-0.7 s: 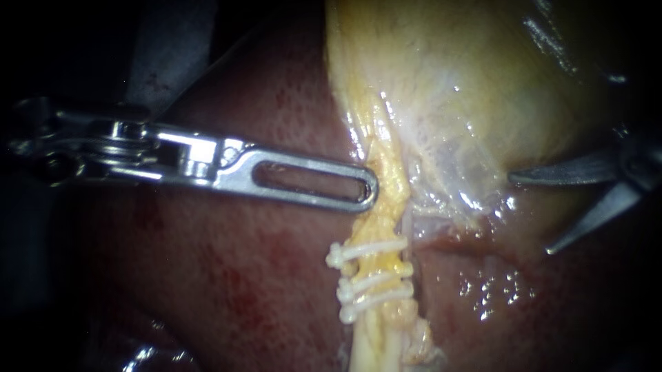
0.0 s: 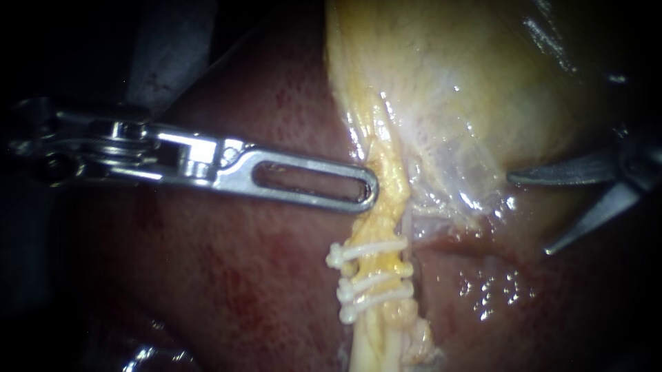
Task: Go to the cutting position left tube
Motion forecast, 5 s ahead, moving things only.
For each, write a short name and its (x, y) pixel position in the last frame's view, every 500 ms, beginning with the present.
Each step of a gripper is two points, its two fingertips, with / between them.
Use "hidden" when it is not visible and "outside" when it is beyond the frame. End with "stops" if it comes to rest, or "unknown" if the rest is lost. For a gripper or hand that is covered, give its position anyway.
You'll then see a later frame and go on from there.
yellowish duct with white clips: (376, 253) (369, 252) (358, 250) (348, 248) (347, 247) (348, 249) stops
left gripper: (379, 191)/(373, 193) (365, 189)/(359, 191) (347, 185)/(340, 187) (329, 180)/(323, 182) (328, 178)/(321, 181) (330, 180)/(323, 182) (332, 182)/(325, 184) (334, 183)/(327, 185) (335, 182)/(328, 184) stops
right gripper: (508, 178)/(545, 252) (491, 184)/(526, 259) (467, 181)/(495, 256) (429, 186)/(447, 257) (399, 214)/(414, 272) (384, 226)/(396, 272) (370, 239)/(378, 271) (364, 239)/(370, 268) (364, 232)/(369, 263) (354, 236)/(353, 267) (343, 244)/(338, 275)

